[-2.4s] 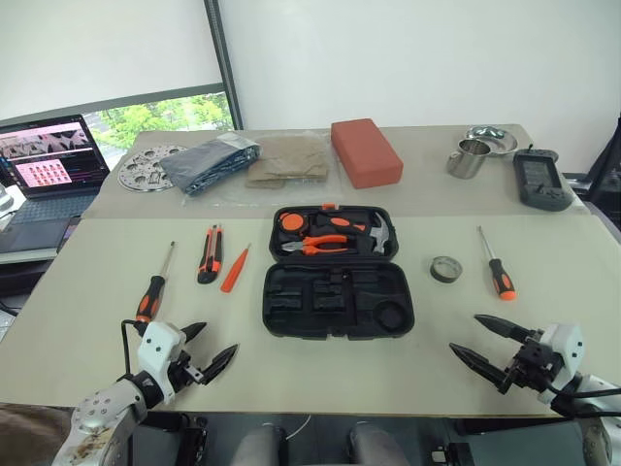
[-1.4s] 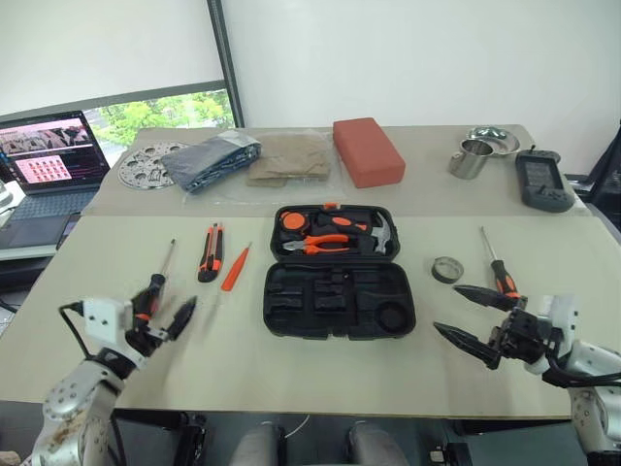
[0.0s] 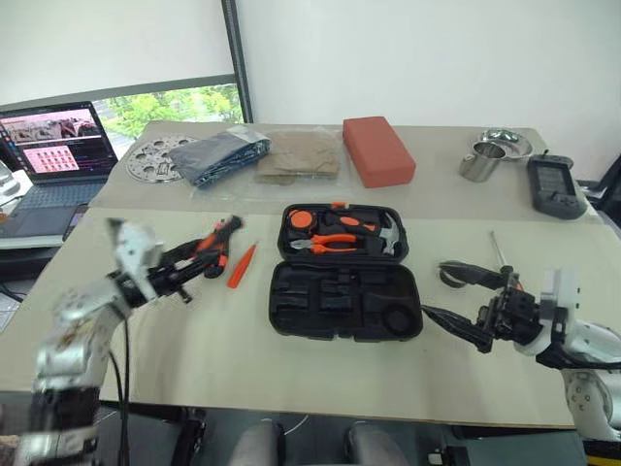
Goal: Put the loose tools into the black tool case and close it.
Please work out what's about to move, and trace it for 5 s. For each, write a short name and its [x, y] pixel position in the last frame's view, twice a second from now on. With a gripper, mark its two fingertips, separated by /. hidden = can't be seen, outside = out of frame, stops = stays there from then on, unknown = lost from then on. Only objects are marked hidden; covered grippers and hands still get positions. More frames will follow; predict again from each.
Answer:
black and orange Phillips screwdriver: [222, 231] [279, 245] [297, 257] [315, 268] stops
left gripper: [213, 240]/[222, 249] [259, 247]/[265, 261] [281, 254]/[284, 267] [303, 260]/[303, 273] [296, 254]/[295, 279] [296, 240]/[294, 279] [330, 252]/[330, 262] [334, 264]/[333, 269] [344, 255]/[343, 260] [345, 255]/[343, 260] [341, 258]/[339, 264]
right gripper: [439, 266]/[421, 307] [455, 270]/[434, 309] [471, 275]/[446, 313] [487, 281]/[459, 317] [487, 281]/[460, 317] [488, 282]/[461, 318] [488, 286]/[461, 322] [488, 287]/[462, 323] [488, 288]/[461, 324] [493, 287]/[463, 319] [498, 284]/[465, 312]

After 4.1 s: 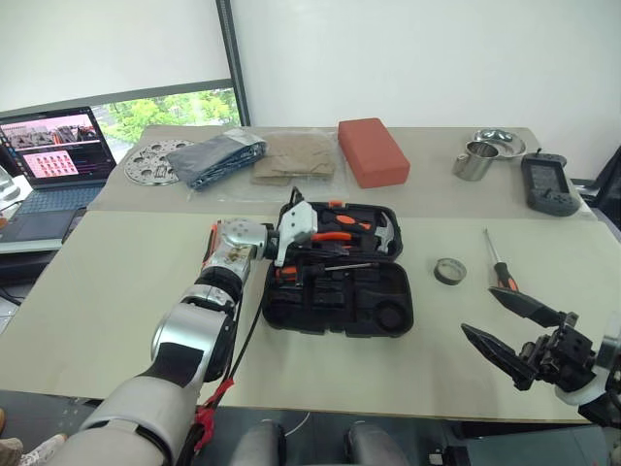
black and orange flathead screwdriver: [503, 273] [502, 272] [500, 272] [501, 272] [497, 270] [497, 268] [430, 243] [386, 270] [369, 280] [357, 286] [357, 287]
left gripper: [347, 252]/[345, 257] [344, 256]/[342, 261] [341, 259]/[339, 265] [323, 234]/[323, 247] [294, 233]/[290, 283] [276, 241]/[276, 290] [246, 242]/[255, 285] [234, 250]/[246, 291] [222, 253]/[238, 294] [216, 252]/[236, 293] [216, 255]/[233, 298]
right gripper: [488, 288]/[461, 324] [494, 286]/[463, 318] [499, 284]/[465, 311] [518, 278]/[480, 294] [519, 281]/[484, 286] [512, 276]/[495, 281] [444, 246]/[434, 257] [400, 258]/[393, 280] [382, 253]/[374, 284] [359, 246]/[356, 281] [350, 277]/[346, 283]

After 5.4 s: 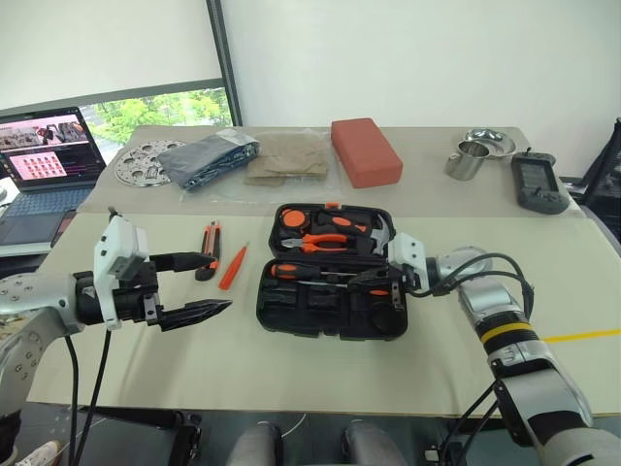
orange voltage tester pen: [233, 268] [234, 267] [236, 266] [237, 266] [239, 265] [241, 264] [242, 252] [295, 263] [312, 287] stops
left gripper: [216, 259]/[232, 302] [203, 258]/[228, 287] [210, 259]/[247, 271] [223, 262]/[259, 265] [227, 265]/[253, 268] [231, 268]/[248, 271] [232, 257]/[247, 256] [288, 261]/[290, 270] [304, 280]/[300, 292] stops
right gripper: [351, 278]/[347, 283] [360, 259]/[354, 277] [385, 254]/[376, 278] [420, 260]/[406, 288] [443, 267]/[426, 302] [467, 274]/[446, 316] [478, 277]/[456, 320] [479, 282]/[458, 325] [479, 283]/[457, 326] [478, 279]/[454, 322] [477, 279]/[453, 323]

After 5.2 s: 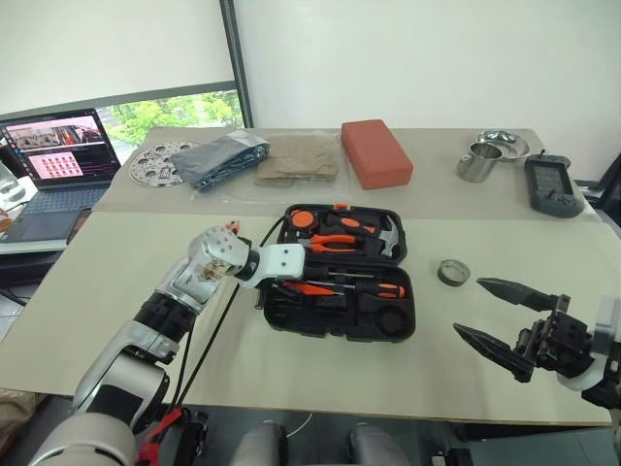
orange and black utility knife: [219, 249] hidden hidden hidden [217, 248] [215, 247] [220, 247] [218, 247] [215, 245] [307, 251] [317, 289]
left gripper: [302, 282]/[298, 295] [309, 283]/[304, 296] [307, 271]/[305, 291] [301, 250]/[304, 281] [283, 227]/[293, 263] [252, 234]/[270, 262] [207, 239]/[237, 253] [202, 252]/[234, 253] [206, 253]/[223, 253] [294, 244]/[297, 267] [304, 279]/[300, 300]
right gripper: [476, 281]/[453, 324] [476, 281]/[453, 324] [474, 279]/[451, 322] [472, 276]/[449, 319] [466, 273]/[443, 315] [445, 268]/[421, 305] [420, 262]/[402, 300] [421, 259]/[404, 301] [423, 264]/[407, 305] [445, 267]/[428, 309] [457, 280]/[437, 323]

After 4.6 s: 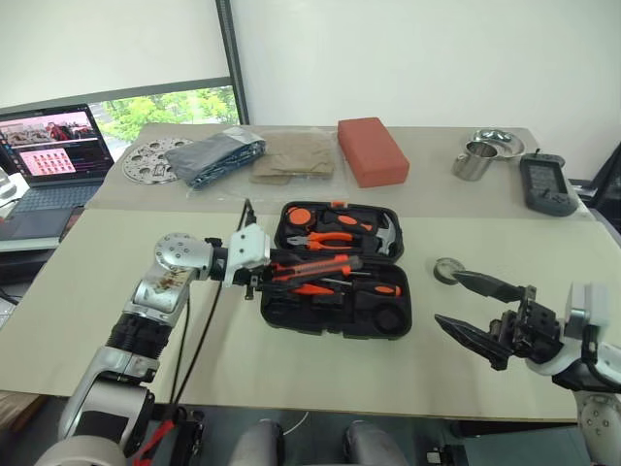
orange and black utility knife: [314, 269] [318, 294] [321, 310] [323, 312] [323, 315] [323, 316] [323, 316] [322, 316] [319, 316] stops
left gripper: [302, 259]/[301, 284] [305, 283]/[300, 304] [308, 299]/[301, 318] [316, 297]/[309, 323] [328, 294]/[322, 320] [338, 302]/[335, 308] [338, 303]/[335, 309] [339, 304]/[335, 310] [321, 288]/[319, 294] [271, 266]/[271, 271] [242, 261]/[248, 285]
right gripper: [452, 274]/[434, 316] [458, 281]/[438, 325] [462, 288]/[442, 332] [465, 292]/[446, 337] [467, 293]/[447, 337] [467, 293]/[447, 337] [465, 289]/[445, 334] [464, 286]/[443, 330] [444, 273]/[420, 314] [383, 267]/[368, 286] [350, 272]/[344, 278]

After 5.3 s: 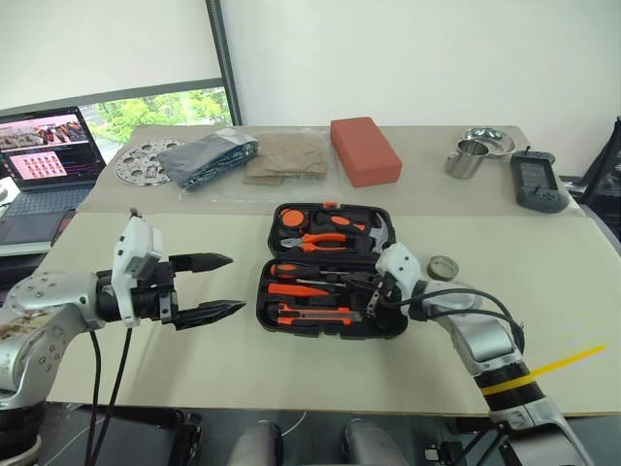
roll of black tape: [442, 268] [449, 271] [444, 269] [446, 270] [444, 269] [431, 274] [418, 279] [396, 308] [387, 318] stops
left gripper: [234, 260]/[246, 303] [245, 259]/[255, 306] [277, 255]/[283, 306] [279, 256]/[286, 307] [281, 260]/[288, 312] [281, 261]/[289, 313] [281, 262]/[290, 314] [281, 263]/[291, 315] [282, 262]/[292, 315] [271, 250]/[286, 295] [243, 214]/[260, 219]
right gripper: [345, 275]/[341, 280] [357, 270]/[352, 279] [477, 263]/[459, 280] [478, 274]/[464, 291] [471, 267]/[458, 285] [447, 273]/[439, 288] [424, 280]/[419, 291] [397, 311]/[394, 322] [387, 308]/[390, 345] [393, 255]/[384, 289] [396, 236]/[389, 242]

